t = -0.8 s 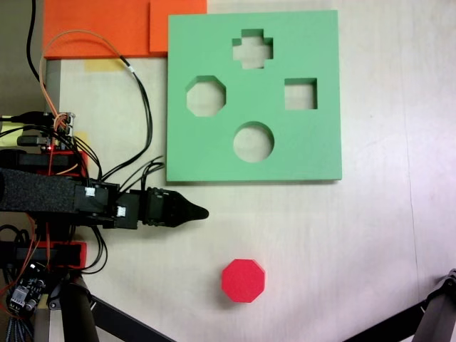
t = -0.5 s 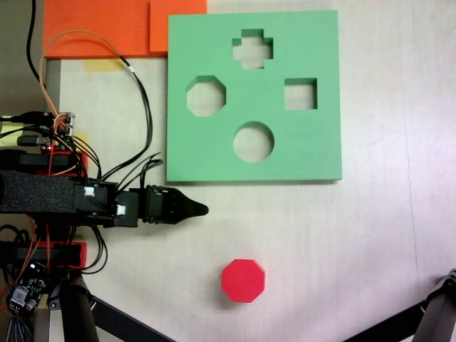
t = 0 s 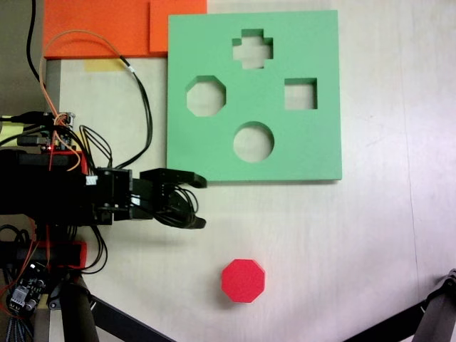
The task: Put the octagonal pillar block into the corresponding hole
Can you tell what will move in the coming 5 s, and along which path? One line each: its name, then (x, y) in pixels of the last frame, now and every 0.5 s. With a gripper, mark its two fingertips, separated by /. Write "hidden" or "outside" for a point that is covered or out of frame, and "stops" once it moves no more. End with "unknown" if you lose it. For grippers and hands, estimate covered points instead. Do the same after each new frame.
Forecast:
red octagonal block: (243, 280) (243, 280) (243, 280) (243, 280) (246, 278) (242, 274) (230, 214) (214, 110) (207, 88) stops
black robot gripper: (206, 183)/(204, 224) (223, 207)/(215, 257) (239, 231)/(225, 290) (252, 249)/(234, 309) (255, 253)/(240, 305) (248, 249)/(234, 299) (231, 182)/(216, 237) (201, 79)/(205, 134) (195, 59)/(203, 109) (196, 61)/(200, 109) (200, 61)/(195, 110)

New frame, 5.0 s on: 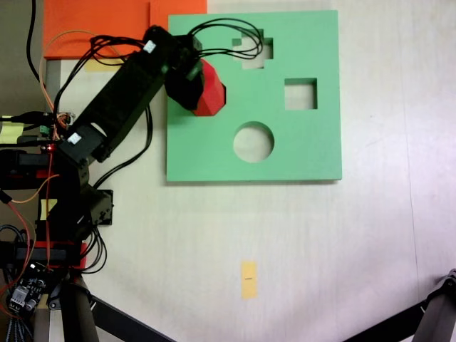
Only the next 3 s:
black robot gripper: (200, 61)/(195, 110) (200, 58)/(195, 114) (203, 73)/(198, 127) (220, 156)/(216, 177) (221, 206)/(220, 207) (209, 206)/(207, 208) (208, 207)/(207, 209)

